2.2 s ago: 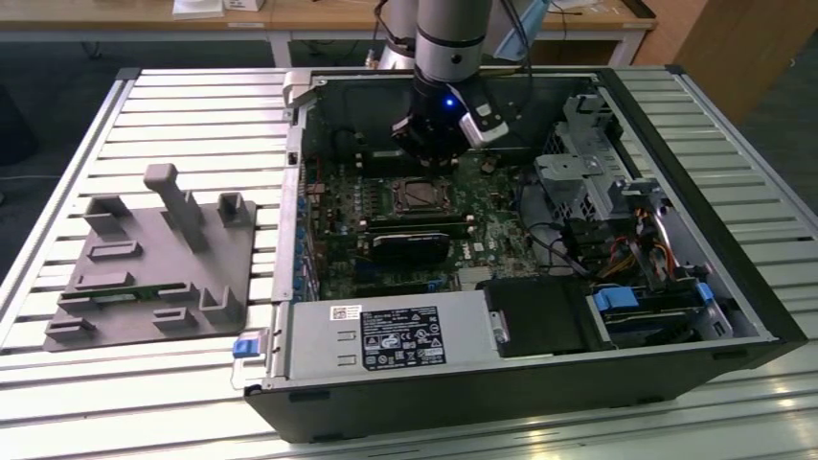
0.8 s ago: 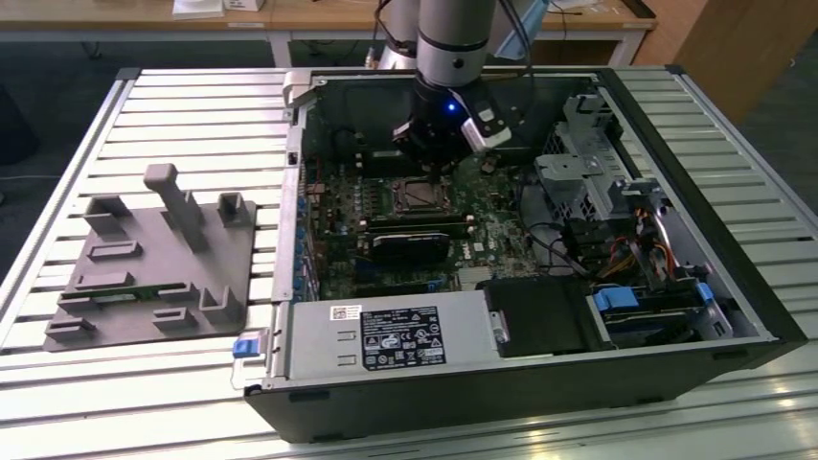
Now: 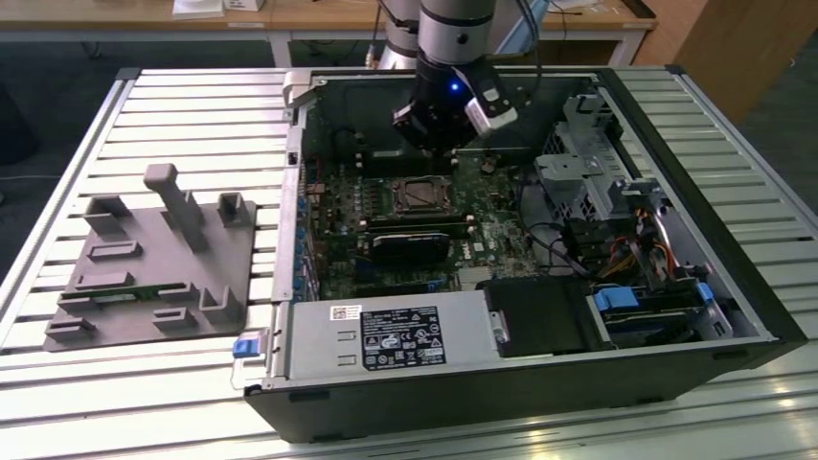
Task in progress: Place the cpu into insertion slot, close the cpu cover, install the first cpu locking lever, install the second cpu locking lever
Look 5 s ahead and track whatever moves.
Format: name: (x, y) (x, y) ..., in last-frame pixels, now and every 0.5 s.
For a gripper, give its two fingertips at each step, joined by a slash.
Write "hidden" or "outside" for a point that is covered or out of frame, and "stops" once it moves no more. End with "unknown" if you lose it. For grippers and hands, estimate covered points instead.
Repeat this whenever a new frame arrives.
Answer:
gripper: (435, 174)/(434, 174) (435, 178)/(435, 178) (435, 180)/(435, 180) (436, 183)/(436, 184) (434, 183)/(434, 183) (433, 188)/(433, 188) (433, 188)/(433, 188) (434, 191)/(433, 191) (435, 198)/(434, 198) (432, 201)/(432, 201) (419, 204)/(419, 204)

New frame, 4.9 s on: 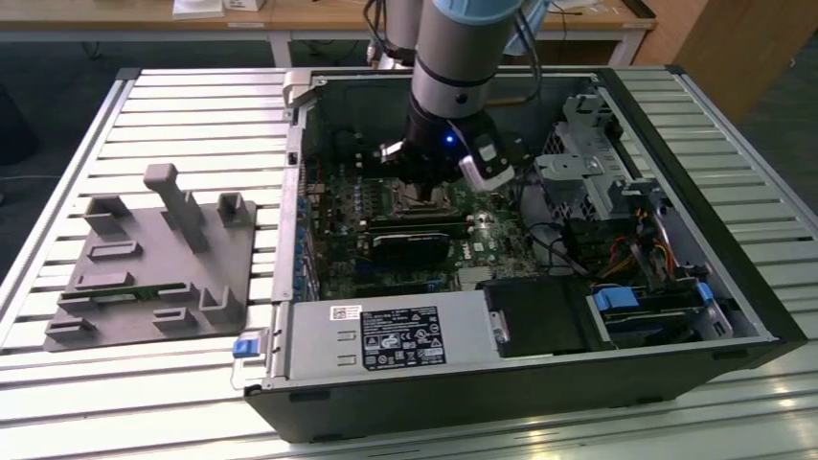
metal cpu locking lever: (435, 199) (434, 200) (434, 201) (436, 201) (435, 202) (431, 204) (428, 205) (426, 207) stops
gripper: (421, 203)/(421, 203) (419, 204)/(418, 204) (427, 204)/(426, 204) (429, 206)/(429, 206) (426, 209)/(425, 209) (416, 206)/(416, 206) (415, 210)/(415, 210) (407, 212)/(407, 212) stops

